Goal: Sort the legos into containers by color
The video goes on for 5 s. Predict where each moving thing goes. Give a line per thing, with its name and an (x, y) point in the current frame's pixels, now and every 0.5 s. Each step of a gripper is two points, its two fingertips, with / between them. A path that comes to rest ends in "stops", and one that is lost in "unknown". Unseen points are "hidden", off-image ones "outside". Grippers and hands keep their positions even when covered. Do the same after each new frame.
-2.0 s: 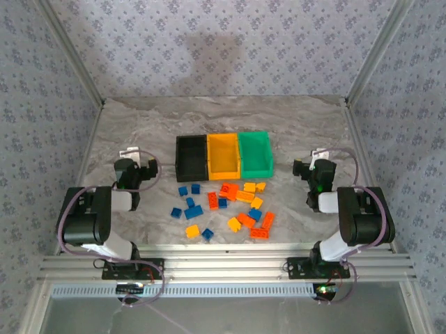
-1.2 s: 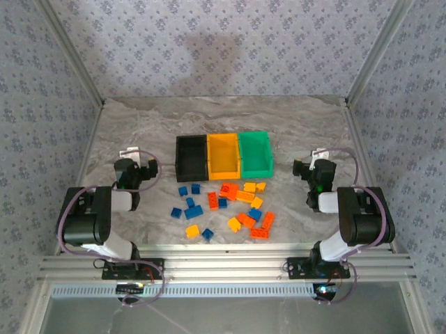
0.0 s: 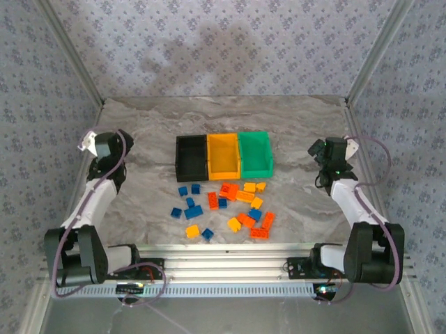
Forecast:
small yellow lego brick: (256, 202) (256, 202) (256, 202) hidden hidden hidden hidden (248, 157) (250, 154) stops
robot's left gripper: (105, 156)/(120, 136) (142, 160)/(156, 144) (167, 191)/(185, 182) (165, 195)/(183, 185) (165, 195)/(183, 186) (162, 195)/(181, 185) (158, 204)/(175, 195) (159, 194)/(171, 189) (164, 185)/(176, 180) (160, 192)/(179, 185) (161, 218)/(180, 213)
robot's right gripper: (319, 146)/(338, 163) (275, 171)/(298, 180) (251, 202)/(272, 204) (257, 202)/(271, 205) (264, 199)/(272, 200) (258, 176)/(265, 177) (249, 151)/(260, 153) (250, 147)/(265, 150) (259, 148)/(274, 152) (261, 162)/(278, 166) (263, 168)/(279, 172)

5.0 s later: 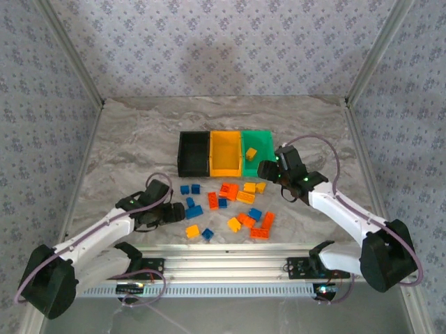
robot's left gripper: (161, 218)/(180, 214) (163, 216)/(179, 213) (163, 215)/(172, 214) (174, 185)/(181, 183) (191, 154)/(199, 152) (191, 147)/(215, 141) (178, 189)/(202, 187) (172, 194)/(196, 191) (170, 196)/(194, 192) (169, 196)/(193, 192) (166, 200)/(190, 197)
robot's right gripper: (263, 168)/(279, 172) (265, 167)/(282, 172) (266, 167)/(283, 171) (268, 168)/(284, 173) (269, 172)/(286, 177) (266, 186)/(283, 192) (257, 218)/(277, 220) (251, 229)/(276, 228) (251, 233)/(274, 231) (254, 231)/(269, 230) (234, 185)/(249, 184)

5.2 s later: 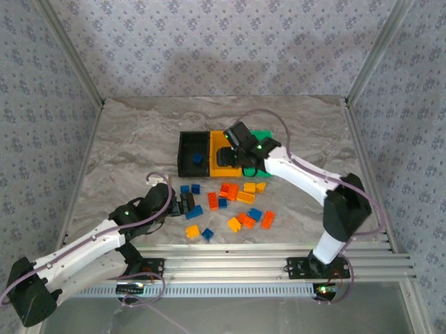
robot's right gripper: (222, 159)/(237, 159) (215, 152)/(234, 152) (226, 153)/(248, 153) (257, 193)/(275, 197) (257, 181)/(271, 186) (267, 189)/(278, 193) (258, 183)/(273, 188) (259, 183)/(271, 187) (262, 187)/(272, 190) (259, 173)/(266, 175) (252, 149)/(263, 152)

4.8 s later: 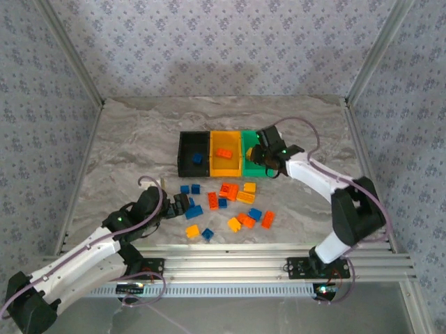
small blue lego brick: (190, 202) (190, 202) hidden hidden hidden hidden hidden (201, 147) stops
robot's left gripper: (161, 204)/(184, 198) (164, 208)/(186, 205) (180, 199)/(195, 197) (187, 200)/(192, 199) (186, 185)/(191, 185) (189, 151)/(194, 150) (188, 146)/(208, 142) (186, 181)/(210, 180) (175, 193)/(198, 190) (173, 194)/(197, 192) (169, 196)/(193, 193)
robot's right gripper: (256, 155)/(263, 157) (246, 143)/(263, 148) (247, 152)/(265, 156) (253, 156)/(271, 159) (259, 170)/(277, 174) (266, 184)/(284, 189) (265, 200)/(283, 205) (249, 210)/(269, 209) (254, 210)/(269, 209) (255, 207)/(274, 205) (258, 208)/(267, 206)

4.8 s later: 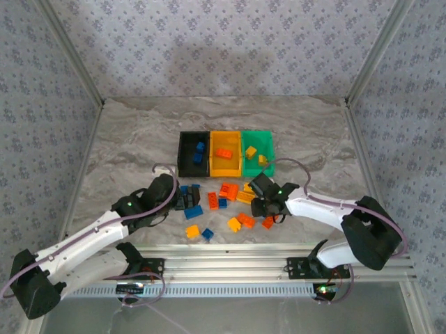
long blue lego brick: (193, 212) (193, 212) (193, 212) (193, 212) (193, 212) hidden hidden hidden hidden hidden (199, 154)
robot's left gripper: (171, 194)/(195, 192) (161, 199)/(185, 194) (157, 207)/(181, 202) (161, 208)/(185, 204) (177, 212)/(200, 213) (181, 207)/(202, 211) (184, 208)/(201, 212) (181, 206)/(197, 210) (176, 172)/(192, 172) (183, 148)/(198, 147) (187, 141)/(212, 139)
robot's right gripper: (257, 209)/(270, 208) (247, 190)/(256, 189) (197, 153)/(206, 152) (186, 145)/(204, 142) (209, 155)/(229, 153) (228, 162)/(248, 161) (232, 161)/(253, 161) (235, 161)/(255, 161) (240, 161)/(261, 162) (246, 169)/(267, 170) (254, 187)/(276, 190)

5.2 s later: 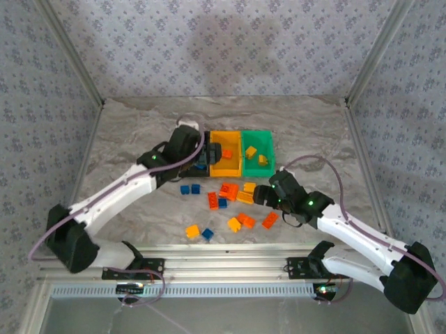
long orange lego brick: (270, 220) (270, 220) (270, 220) (271, 221) (270, 217) hidden (225, 162) stops
robot's left gripper: (190, 149)/(216, 148) (181, 196)/(206, 197) (175, 201)/(199, 201) (171, 201)/(195, 201) (166, 200)/(191, 200) (164, 199)/(189, 199) (168, 209)/(192, 208) (178, 230)/(201, 233) (182, 230)/(197, 233) (180, 228)/(195, 230) (184, 220)/(195, 222)
robot's right gripper: (258, 193)/(280, 197) (267, 213)/(286, 220) (262, 213)/(278, 219) (265, 220)/(276, 223) (263, 210)/(272, 212) (225, 155)/(234, 155) (217, 143)/(233, 143) (225, 153)/(244, 153) (228, 154)/(248, 155) (231, 158)/(250, 159) (238, 158)/(258, 160)

